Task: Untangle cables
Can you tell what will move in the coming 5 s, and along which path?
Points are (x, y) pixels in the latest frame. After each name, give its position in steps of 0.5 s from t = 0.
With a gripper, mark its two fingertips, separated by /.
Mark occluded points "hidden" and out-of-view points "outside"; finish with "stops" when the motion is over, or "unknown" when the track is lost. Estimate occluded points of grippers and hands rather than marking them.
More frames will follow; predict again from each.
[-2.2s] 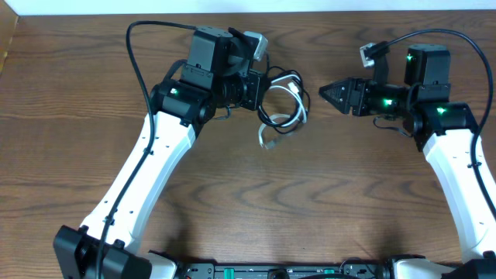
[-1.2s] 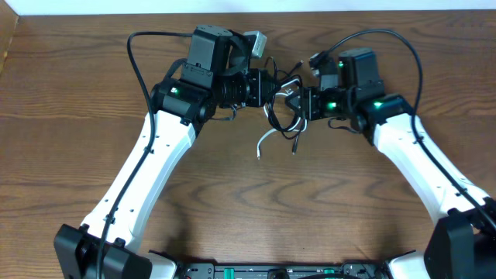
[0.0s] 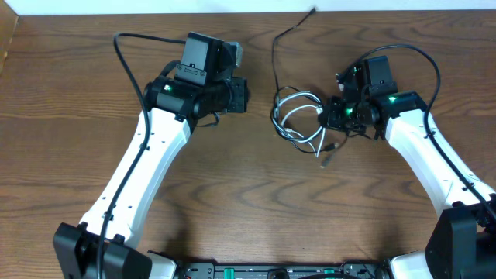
white cable: (301, 121) (296, 119) (299, 120) (300, 118) (284, 115) (275, 118) (274, 124) (276, 127) stops
long black cable: (291, 98) (289, 97) (291, 98) (290, 95) (281, 91) (271, 91) (267, 92) (266, 95) (266, 99) (274, 99) (277, 99)
short black cable: (303, 128) (297, 127) (300, 128) (295, 125) (281, 116) (276, 117) (279, 124) (277, 129) (273, 133) (277, 131) (281, 130)
robot's left gripper: (242, 95)/(250, 96) (260, 107)/(271, 107) (277, 107)/(281, 107) (281, 102)/(282, 101) (277, 87)/(278, 87) (257, 84)/(258, 83) (256, 101)/(257, 100) (252, 101)/(253, 100) (258, 112)/(259, 112) (271, 101)/(272, 101) (272, 98)/(273, 98)
robot's right gripper: (319, 117)/(319, 117) (313, 116)/(313, 116) (313, 117)/(313, 117) (326, 116)/(332, 117) (303, 115)/(320, 111) (289, 117)/(304, 108) (276, 129)/(287, 118) (282, 123)/(282, 123) (312, 103)/(312, 103) (291, 113)/(296, 111) (275, 125)/(279, 121)

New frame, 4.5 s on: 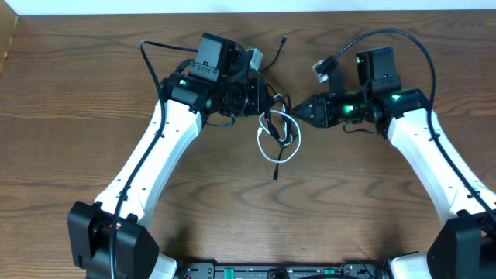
white cable: (279, 130) (278, 129) (277, 127) (278, 128) (281, 132) (284, 136) (285, 138) (284, 139) (282, 139) (281, 139) (299, 139)
long black cable: (274, 99) (277, 99) (275, 99) (274, 100) (275, 102) (276, 105) (275, 108) (273, 111) (274, 113) (274, 113) (295, 103)
short black cable: (277, 131) (281, 130) (281, 127) (282, 127) (285, 131) (288, 136) (290, 140) (291, 142) (294, 140) (291, 139) (305, 143)
robot's left gripper: (271, 101)/(272, 101) (272, 98)/(273, 98) (274, 99)/(275, 99) (271, 114)/(272, 114) (272, 113)/(274, 112) (285, 107)/(286, 106) (287, 106)/(288, 106) (280, 108)/(281, 106) (279, 107)/(280, 106) (279, 107)/(279, 106) (253, 108)/(268, 104)
robot's right gripper: (291, 113)/(296, 111) (275, 125)/(279, 121) (276, 125)/(280, 120) (278, 122)/(279, 122) (278, 122)/(279, 121) (281, 118)/(287, 117) (287, 119)/(295, 120) (305, 106)/(311, 102) (286, 122)/(289, 116) (283, 120)/(283, 120) (302, 104)/(302, 104)

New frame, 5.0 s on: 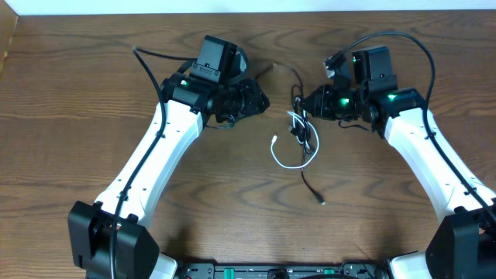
white cable: (299, 139) (294, 132) (289, 126) (290, 128) (298, 134) (305, 137) (306, 137) (307, 140) (303, 132) (295, 120) (288, 109)
long black cable: (295, 103) (288, 94) (282, 86) (286, 87) (297, 93) (301, 95) (301, 95) (302, 97) (294, 91) (287, 85) (281, 80)
short black cable: (305, 143) (295, 137) (287, 132) (289, 133) (297, 141) (303, 142) (303, 142) (304, 143) (301, 137) (299, 128) (297, 120)
robot's left gripper: (253, 108)/(268, 104) (277, 109)/(289, 108) (290, 112)/(302, 113) (289, 114)/(294, 114) (288, 121)/(292, 122) (295, 132)/(305, 135) (300, 138)/(312, 144) (308, 146)/(318, 152) (313, 140)/(314, 140) (308, 107)/(309, 107) (287, 87)/(288, 86)
robot's right gripper: (302, 104)/(302, 104) (300, 98)/(300, 98) (300, 98)/(300, 98) (299, 99)/(299, 99) (300, 98)/(300, 98) (343, 104)/(351, 110) (353, 109)/(362, 115) (353, 111)/(363, 117) (352, 111)/(362, 117) (317, 100)/(326, 102) (299, 97)/(308, 96)

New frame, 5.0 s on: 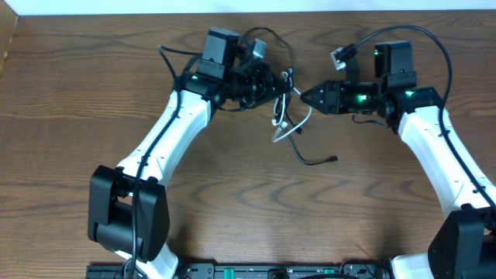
white cable: (288, 109) (291, 105) (295, 101) (323, 112) (334, 115) (316, 118) (310, 126) stops
long black cable: (281, 80) (282, 81) (284, 81) (303, 97) (307, 97) (292, 105) (283, 118) (281, 122) (282, 122) (286, 120) (283, 124)
short black cable: (297, 120) (300, 116) (307, 109) (329, 112) (339, 114) (325, 117) (315, 126) (312, 129) (312, 129) (318, 127) (313, 132)
robot's left gripper: (288, 88)/(289, 88) (293, 84)/(294, 83) (299, 82)/(300, 81) (289, 79)/(290, 78) (259, 106)/(260, 105) (262, 92)/(271, 93) (282, 97)/(291, 100) (297, 106)/(305, 110) (288, 109)/(294, 113) (291, 108)/(293, 109) (296, 110)/(304, 113)
robot's right gripper: (300, 97)/(309, 96) (289, 94)/(299, 94) (295, 83)/(302, 85) (333, 99)/(333, 99) (339, 101)/(339, 101) (313, 114)/(313, 114) (311, 118)/(311, 118) stops

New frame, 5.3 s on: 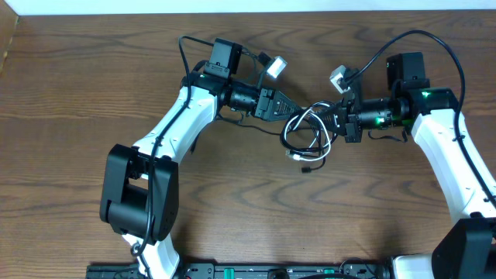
white cable: (310, 132) (311, 128) (311, 125) (312, 121) (312, 116) (305, 106) (303, 103) (314, 109) (256, 88) (239, 100) (252, 105)
long black cable: (279, 130) (282, 132) (285, 134) (289, 133) (290, 129) (283, 127) (281, 127) (292, 126) (231, 111) (211, 122) (223, 129)
short black cable: (307, 137) (308, 129) (309, 120) (311, 115) (313, 112) (308, 108) (305, 108) (312, 113) (254, 92) (236, 102) (253, 99)
robot's left gripper: (298, 111)/(303, 113) (304, 119)/(309, 121) (305, 118)/(311, 121) (310, 97)/(322, 96) (318, 94)/(334, 90) (306, 81)/(327, 75) (298, 84)/(299, 84) (264, 93)/(266, 93) (245, 70)/(247, 70) (249, 50)/(251, 51) (264, 57)/(265, 57)
robot's right gripper: (310, 120)/(310, 120) (310, 100)/(310, 100) (312, 97)/(312, 97) (315, 96)/(315, 96) (317, 96)/(317, 96) (307, 101)/(307, 101) (308, 101)/(308, 101) (361, 114)/(361, 114) (360, 119)/(387, 124) (322, 103)/(345, 93) (292, 107)/(312, 85)

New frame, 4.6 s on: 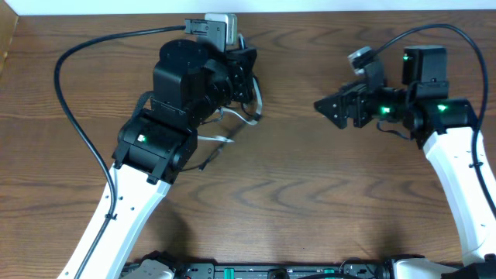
white cable: (239, 104) (252, 108) (256, 114) (270, 107) (285, 118) (293, 116) (298, 117) (299, 117) (301, 118) (293, 132) (283, 144)
long black cable: (209, 126) (224, 130) (226, 136) (235, 136) (256, 138) (266, 137) (268, 137) (268, 137) (270, 137) (268, 141) (267, 133)
short black cable: (235, 106) (253, 101) (257, 110) (268, 118) (283, 135) (287, 133) (288, 133) (290, 133) (291, 133) (288, 142) (290, 133)
robot's left gripper: (252, 52)/(254, 52) (265, 58)/(266, 58) (279, 69)/(279, 69) (248, 87)/(252, 87) (246, 118)/(254, 117) (272, 105)/(288, 107) (274, 106)/(292, 109) (275, 109)/(293, 113) (280, 112)/(287, 114) (285, 108)/(286, 108) (287, 98)/(288, 98)
robot's right gripper: (315, 105)/(338, 91) (286, 106)/(304, 84) (265, 87)/(274, 77) (310, 105)/(310, 105) (324, 123)/(324, 123) (330, 121)/(330, 121) (344, 119)/(346, 119) (345, 120)/(346, 120) (344, 120)/(346, 120) (343, 117)/(348, 118) (319, 107)/(331, 104)

